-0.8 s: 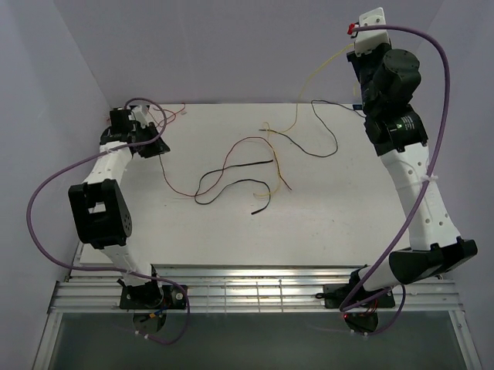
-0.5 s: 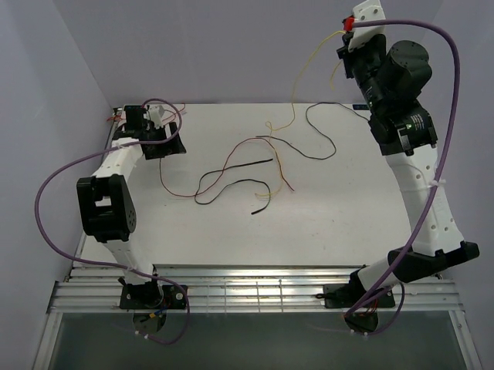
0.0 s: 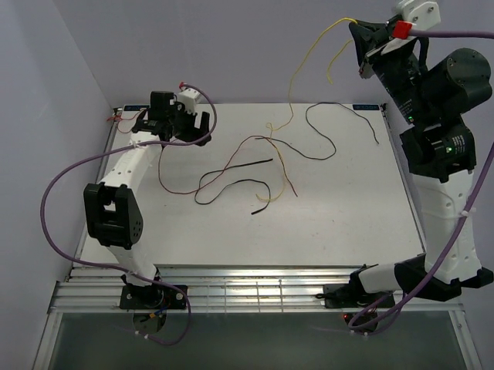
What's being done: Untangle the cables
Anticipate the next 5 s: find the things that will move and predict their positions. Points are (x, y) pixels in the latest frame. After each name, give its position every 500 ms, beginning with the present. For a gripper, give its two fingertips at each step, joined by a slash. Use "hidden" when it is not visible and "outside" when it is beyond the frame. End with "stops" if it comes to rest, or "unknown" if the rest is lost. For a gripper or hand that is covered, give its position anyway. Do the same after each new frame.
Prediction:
yellow cable: (293, 109) (293, 116) (297, 120) (299, 118) (288, 99) (274, 79) (320, 122) (380, 143) (384, 135) (368, 137) (358, 158)
long red cable: (225, 166) (221, 166) (218, 165) (209, 150) (192, 130) (169, 115) (133, 123) (130, 127) (140, 131) (137, 127) (137, 135)
robot's left gripper: (192, 130)/(211, 138) (244, 146)/(255, 161) (247, 147)/(257, 156) (237, 125)/(237, 125) (201, 63)/(201, 63) (155, 43)/(155, 43) (86, 56)/(86, 56) (97, 55)/(97, 55) (116, 61)/(116, 61) (101, 46)/(101, 46) (102, 56)/(102, 56)
robot's right gripper: (352, 21)/(352, 20) (341, 32)/(341, 32) (358, 34)/(359, 33) (365, 45)/(365, 45) (379, 49)/(379, 49) (427, 57)/(427, 57) (466, 75)/(466, 75) (450, 66)/(451, 66) (423, 39)/(424, 39) (407, 28)/(408, 28) (428, 133)/(429, 133)

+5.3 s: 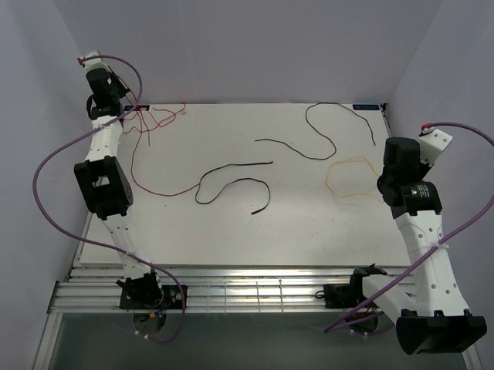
yellow cable: (356, 177) (352, 186) (352, 183) (349, 187) (347, 192) (344, 209) stops
long red cable: (140, 148) (150, 149) (157, 151) stops
flat black cable: (235, 185) (235, 185) (235, 185) (235, 185) (235, 185) (235, 185) (235, 185) (239, 185) (245, 184) stops
robot's left gripper: (119, 82)/(119, 82) (134, 117)/(153, 110) (139, 108)/(160, 102) (160, 114)/(181, 108) (184, 146)/(204, 140) (193, 162)/(213, 157) (194, 196)/(215, 190) (199, 196)/(200, 196) (226, 204)/(226, 204) (219, 206)/(243, 200) (161, 161)/(186, 146)
robot's right gripper: (410, 173)/(410, 173) (374, 202)/(385, 207) (361, 168)/(388, 176) (347, 134)/(370, 138) (342, 167)/(363, 173) (337, 166)/(361, 169) (305, 163)/(328, 159) (308, 161)/(331, 157) (308, 161)/(331, 158) (311, 160)/(335, 158) (330, 151)/(357, 153)

